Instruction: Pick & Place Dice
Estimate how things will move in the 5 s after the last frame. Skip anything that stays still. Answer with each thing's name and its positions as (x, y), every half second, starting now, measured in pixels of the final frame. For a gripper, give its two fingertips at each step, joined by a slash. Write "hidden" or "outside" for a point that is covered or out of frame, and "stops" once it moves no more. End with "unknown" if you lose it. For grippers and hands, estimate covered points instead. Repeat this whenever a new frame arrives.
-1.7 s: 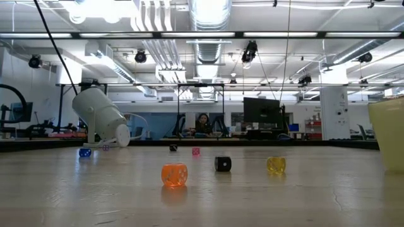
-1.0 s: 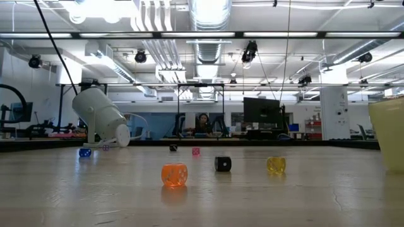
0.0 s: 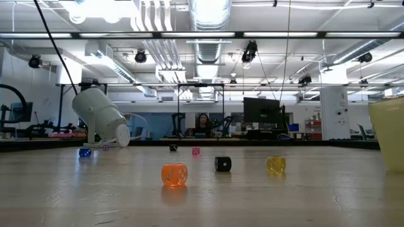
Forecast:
robot's right gripper: outside outside outside outside outside outside/(370, 28) outside/(333, 3) outside/(298, 28) (291, 54)/(282, 76) (270, 102)/(283, 115) (254, 174)/(276, 164)

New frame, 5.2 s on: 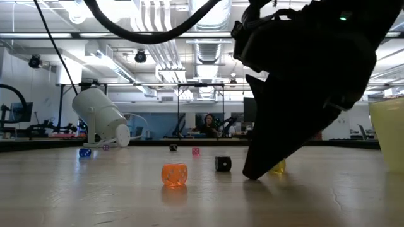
yellow die: (276, 165) (276, 165) (276, 165) (274, 165) (274, 165) (274, 165) (276, 155) (324, 63) hidden hidden hidden
robot's right gripper: (257, 179)/(277, 164) (260, 178)/(277, 167) (268, 175)/(277, 169) (269, 173)/(274, 171) (268, 171)/(271, 169) (265, 166)/(268, 165) (268, 156)/(271, 155) (317, 63)/(317, 67) (401, 79)/(400, 80) outside outside

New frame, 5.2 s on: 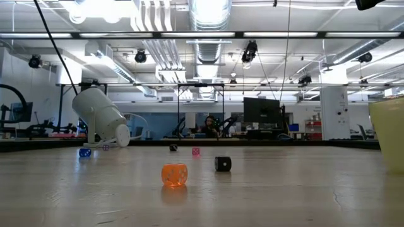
black die: (223, 164) (223, 164) (223, 164) (223, 164) (223, 164) (223, 164) (223, 164) (223, 164) (223, 164) (232, 141) (249, 101)
robot's left gripper: outside outside outside (117, 14)/(117, 14) stops
robot's right gripper: outside outside outside (325, 32)/(329, 41) (269, 57)/(265, 65) (242, 108)/(238, 112) (228, 142)/(225, 141) (222, 156)/(220, 154) (220, 172)/(219, 168) (220, 160)/(220, 159) (289, 60)/(285, 63)

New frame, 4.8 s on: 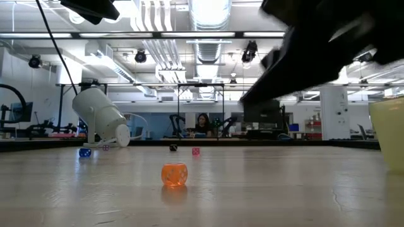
robot's left gripper: (116, 15)/(115, 15) (116, 15)/(116, 14) (116, 15)/(116, 14) (116, 15)/(115, 14) (116, 15)/(115, 14) (116, 15)/(115, 14) (116, 15)/(115, 14) (116, 15)/(115, 14) (114, 19)/(114, 19) (96, 68)/(96, 68) (89, 79)/(86, 77)
robot's right gripper: (247, 100)/(245, 101) (361, 18)/(353, 26) outside outside outside outside outside outside/(393, 104) (368, 13)/(347, 28) (321, 18)/(313, 27) (319, 16)/(311, 26)

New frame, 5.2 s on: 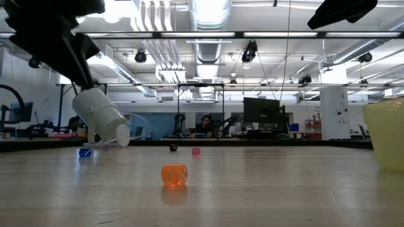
blue die: (85, 153) (85, 153) (85, 153) (85, 153) (85, 153) (84, 153) (84, 153) (88, 150) (93, 146) (107, 142) (158, 136)
robot's left gripper: (92, 88)/(84, 85) (79, 131)/(84, 128) (82, 139)/(88, 136) (84, 127)/(92, 124) (84, 142)/(93, 142) (84, 148)/(92, 148) (85, 156)/(94, 156) (84, 156)/(91, 156) (81, 156)/(85, 157) (114, 138)/(116, 137) (184, 123)/(187, 121)

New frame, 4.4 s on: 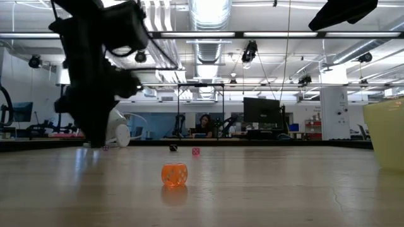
blue die: (97, 143) (148, 137) (199, 132) (243, 141) (285, 154) (293, 157) stops
robot's left gripper: (96, 148)/(98, 147) (172, 121)/(174, 119) (208, 128)/(209, 127) (218, 132)/(218, 132) (211, 125)/(211, 125) (187, 32)/(187, 32) outside outside stops
robot's right gripper: (319, 19)/(312, 27) (320, 19)/(312, 28) (320, 19)/(312, 27) (319, 18)/(312, 26) (318, 16)/(311, 25) (314, 52)/(309, 58) (299, 109)/(292, 112) (292, 120)/(286, 122) (291, 143)/(283, 142) (288, 110)/(281, 114) (294, 136)/(287, 137)

